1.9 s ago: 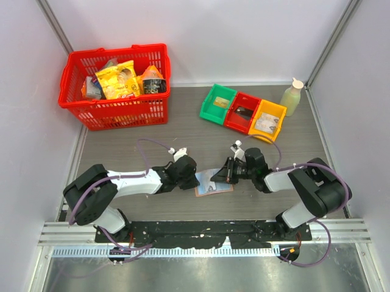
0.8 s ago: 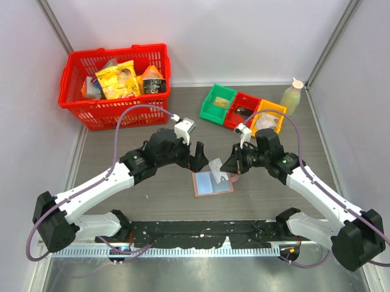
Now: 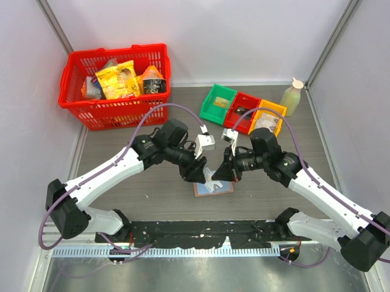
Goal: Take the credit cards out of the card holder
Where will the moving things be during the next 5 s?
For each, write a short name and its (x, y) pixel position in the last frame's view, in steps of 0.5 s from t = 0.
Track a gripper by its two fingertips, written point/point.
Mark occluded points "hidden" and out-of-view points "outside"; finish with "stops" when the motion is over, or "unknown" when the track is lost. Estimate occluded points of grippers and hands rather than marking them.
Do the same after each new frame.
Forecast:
white credit card: (212, 180) (201, 163) (198, 152) (200, 149) (206, 144) (258, 122) (264, 123) (265, 125) stops
robot's left gripper: (204, 175)/(206, 181) (196, 167)/(196, 167) (195, 157)/(195, 157) (198, 154)/(198, 154) (192, 153)/(197, 156) (162, 159)/(181, 157) (159, 170)/(178, 168) (168, 173)/(185, 171) (177, 174)/(194, 171) (192, 177)/(203, 175) (198, 182)/(203, 181)
robot's right gripper: (212, 177)/(212, 177) (213, 168)/(219, 159) (206, 167)/(211, 161) (204, 158)/(206, 154) (210, 150)/(210, 150) (256, 126)/(256, 126) (267, 122)/(267, 122) (263, 124)/(270, 128) (241, 128)/(254, 130) (223, 172)/(234, 172) (222, 180)/(230, 181)

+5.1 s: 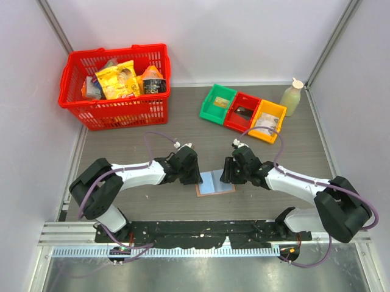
pink card holder: (215, 182) (217, 183) (216, 184) (208, 185) stops
black credit card: hidden hidden (224, 182) (215, 182) (215, 182) (216, 182) (215, 182) (212, 182) (210, 184) (213, 184) (214, 184)
robot's left gripper: (198, 182)/(202, 182) (200, 182)/(202, 182) (198, 184)/(202, 182) (182, 181)/(194, 177) (192, 180)/(196, 179) (195, 183)/(197, 183) (196, 183)/(197, 183) (196, 183)/(197, 183) (193, 186)/(194, 185) stops
robot's right gripper: (221, 180)/(228, 180) (214, 183)/(219, 183) (204, 181)/(211, 180) (220, 178)/(228, 177) (216, 181)/(224, 181) (215, 182)/(222, 182) (213, 180)/(221, 180) (209, 181)/(218, 179) (204, 184)/(212, 182) (206, 178)/(220, 175) (209, 182)/(222, 179)

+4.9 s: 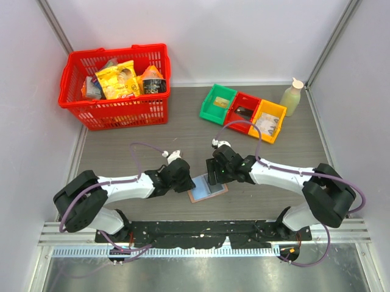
black credit card: (214, 184) (213, 184) (210, 184) (206, 185) (201, 187) stops
robot's right gripper: (209, 181)/(222, 178) (210, 183)/(220, 181) (204, 181)/(214, 179) (202, 183)/(208, 181) (203, 181)/(205, 181) (215, 180)/(221, 178) (208, 177)/(215, 176) (206, 184)/(211, 184) (205, 185)/(207, 185) (201, 185)/(204, 186) (201, 185)/(201, 186)

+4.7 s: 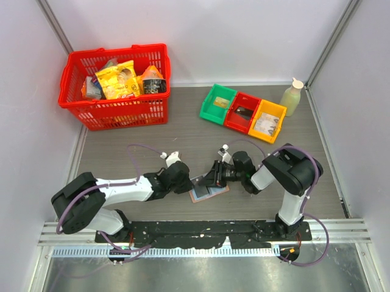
black credit card: (200, 187) (204, 186) (207, 186) (214, 180) (221, 173) (217, 176) (210, 176) (201, 166) (199, 155) (202, 150) (223, 133)
robot's left gripper: (194, 186)/(194, 186) (193, 188)/(193, 188) (192, 188)/(192, 188) (191, 187)/(192, 187) (183, 168)/(199, 170) (198, 154)/(211, 169) (209, 177)/(210, 177) (197, 164)/(197, 164) (196, 152)/(196, 152) (195, 152)/(196, 152) (154, 137)/(173, 133)
robot's right gripper: (199, 184)/(200, 185) (203, 184)/(204, 185) (210, 183)/(210, 183) (216, 181)/(216, 181) (224, 170)/(224, 170) (218, 171)/(218, 171) (214, 177)/(214, 177) (209, 171)/(215, 162) (205, 161)/(208, 156) (206, 155)/(206, 155) (224, 136)/(224, 136)

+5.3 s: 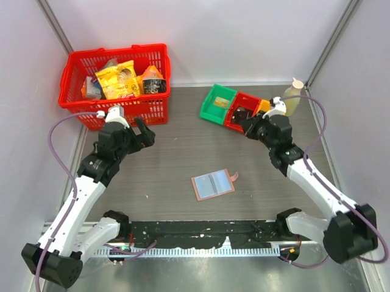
robot's left gripper: (135, 140)/(155, 134) (129, 150)/(150, 145) (130, 150)/(151, 145) (143, 153)/(162, 149) (165, 173)/(183, 169) (168, 181)/(185, 175) (170, 182)/(187, 176) (173, 182)/(190, 176) (185, 178)/(199, 174) (194, 172)/(206, 168) (197, 171)/(211, 168)
robot's right gripper: (241, 122)/(241, 122) (243, 110)/(243, 110) (237, 113)/(238, 113) (238, 109)/(251, 114) (214, 157)/(229, 153) (202, 189)/(214, 181) (203, 192)/(213, 186) (209, 186)/(212, 185) (214, 183)/(215, 183) stops

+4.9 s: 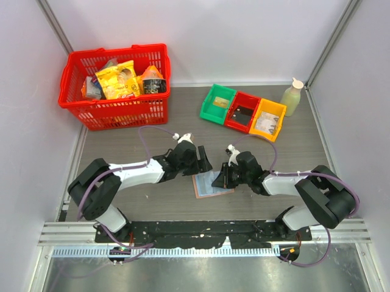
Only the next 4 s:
robot's left gripper: (197, 170)/(211, 167) (201, 172)/(212, 170) (204, 172)/(213, 171) (203, 176)/(211, 174) (208, 177)/(213, 175) (212, 177)/(218, 175) (223, 178)/(229, 175) (207, 157)/(213, 154) (199, 176)/(202, 175)
robot's right gripper: (212, 185)/(213, 185) (212, 185)/(213, 185) (212, 185)/(213, 185) (212, 185)/(213, 185) (211, 184)/(216, 183) (222, 175)/(232, 174) (231, 168)/(241, 168) (218, 177)/(222, 176) (214, 181)/(216, 181)

